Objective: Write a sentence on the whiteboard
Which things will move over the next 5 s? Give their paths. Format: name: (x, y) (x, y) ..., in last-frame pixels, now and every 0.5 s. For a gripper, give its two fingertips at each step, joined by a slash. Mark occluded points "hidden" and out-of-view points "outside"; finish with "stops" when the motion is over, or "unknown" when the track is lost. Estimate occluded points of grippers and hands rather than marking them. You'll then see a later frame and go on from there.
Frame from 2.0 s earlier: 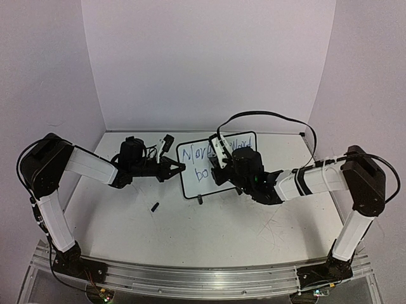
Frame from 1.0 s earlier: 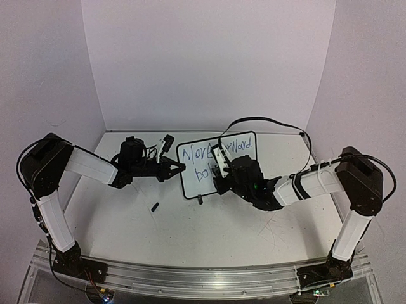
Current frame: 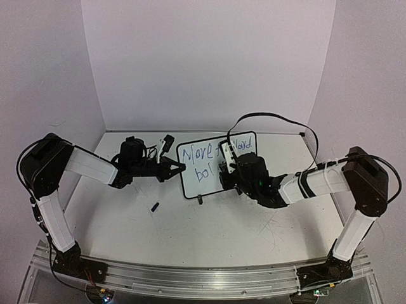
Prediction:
white marker pen: (226, 165) (224, 166) (221, 167) (221, 167) (222, 168) (225, 165) (226, 158) (227, 157) (228, 155) stops
right gripper: (219, 167)/(219, 164) (216, 168)/(217, 165) (214, 169)/(214, 166) (213, 169)/(214, 166) (215, 170)/(215, 167) (218, 168)/(218, 165) (219, 160)/(219, 157) (219, 158)/(220, 155) (220, 157)/(220, 153) stops

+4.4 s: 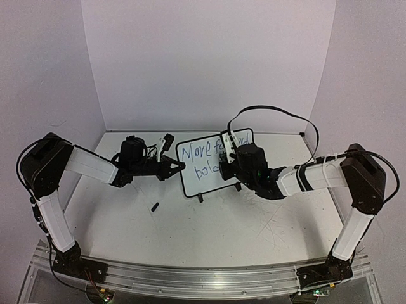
white marker pen: (228, 156) (230, 155) (232, 154) (232, 154) (233, 158) (235, 162) (231, 157) (231, 157) (235, 162) stops
right gripper: (220, 157)/(221, 154) (222, 156)/(223, 153) (224, 155)/(225, 152) (224, 155)/(225, 152) (225, 159)/(225, 156) (227, 164)/(228, 161) (224, 158)/(225, 155) (223, 157)/(224, 154) (228, 163)/(228, 160) stops

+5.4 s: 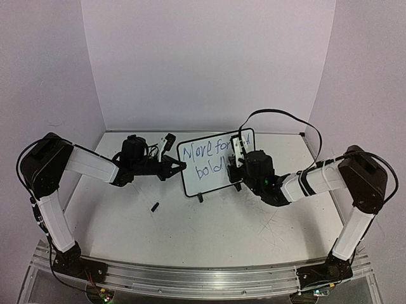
white marker pen: (235, 160) (237, 163) (237, 165) (238, 162) (238, 160) (239, 158) (239, 161) (239, 167) (237, 172) (236, 172) (241, 162)
right gripper: (228, 160)/(230, 157) (229, 163)/(230, 160) (231, 165)/(232, 162) (231, 163)/(232, 160) (231, 160)/(233, 157) (232, 159)/(233, 156) (233, 161)/(234, 158) (233, 169)/(234, 165) (231, 174)/(232, 171) (229, 173)/(231, 170) (234, 163)/(235, 160)

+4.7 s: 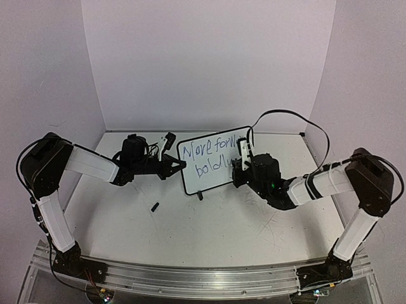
white marker pen: (240, 163) (243, 162) (246, 162) (247, 160) (246, 160) (245, 160) (256, 150) (269, 149) (267, 155) (262, 156) (261, 155)
left gripper: (186, 163)/(186, 166) (186, 163)/(186, 166) (186, 163)/(186, 166) (186, 163)/(186, 166) (186, 163)/(186, 166) (186, 163)/(186, 166) (185, 162)/(185, 166) (182, 165)/(182, 168) (172, 168)/(172, 171) (160, 181)/(158, 185) (160, 207)/(155, 212)
right gripper: (232, 163)/(233, 160) (235, 163)/(237, 160) (239, 163)/(240, 160) (240, 161)/(241, 158) (239, 161)/(240, 158) (238, 160)/(239, 157) (248, 152)/(249, 148) (261, 151)/(262, 147) (258, 158)/(260, 155) (253, 160)/(254, 156) (253, 159)/(254, 155)

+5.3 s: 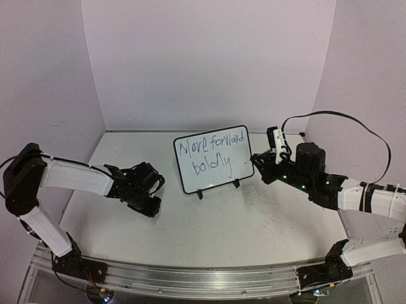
white marker pen: (259, 156) (219, 158) (197, 164) (193, 167) (192, 169) (193, 167) (192, 169) (191, 171) (191, 171) (189, 173) (183, 177)
left gripper: (157, 212)/(153, 216) (173, 187)/(171, 191) (177, 189)/(176, 192) (178, 188)/(176, 192) (177, 188)/(176, 191) (177, 187)/(176, 191) (176, 189)/(175, 193) (176, 189)/(174, 193) (176, 189)/(174, 193) (176, 190)/(174, 194) (172, 192)/(170, 195)
right gripper: (251, 160)/(252, 156) (211, 165)/(212, 161) (189, 170)/(191, 166) (185, 174)/(187, 170) (185, 176)/(186, 172) (186, 174)/(187, 170) (185, 176)/(186, 172) (184, 178)/(185, 174) (183, 178)/(185, 174) (182, 180)/(183, 176) (174, 185)/(175, 181)

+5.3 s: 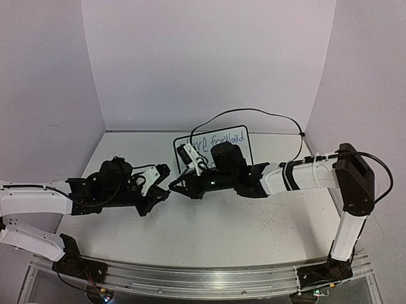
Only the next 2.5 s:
white marker pen: (179, 179) (173, 191) (225, 197) (264, 203) (274, 213) (273, 213)
blue marker cap: (167, 194) (163, 201) (220, 206) (262, 214) (274, 225) (274, 225)
left gripper: (168, 193)/(167, 197) (165, 200)/(163, 204) (172, 190)/(172, 194) (170, 172)/(171, 177) (152, 146)/(153, 151) (138, 104)/(140, 110)
right gripper: (169, 188)/(170, 184) (165, 198)/(166, 194) (220, 200)/(224, 199) (260, 202)/(266, 202) (270, 206)/(278, 205) (304, 117)/(306, 113)

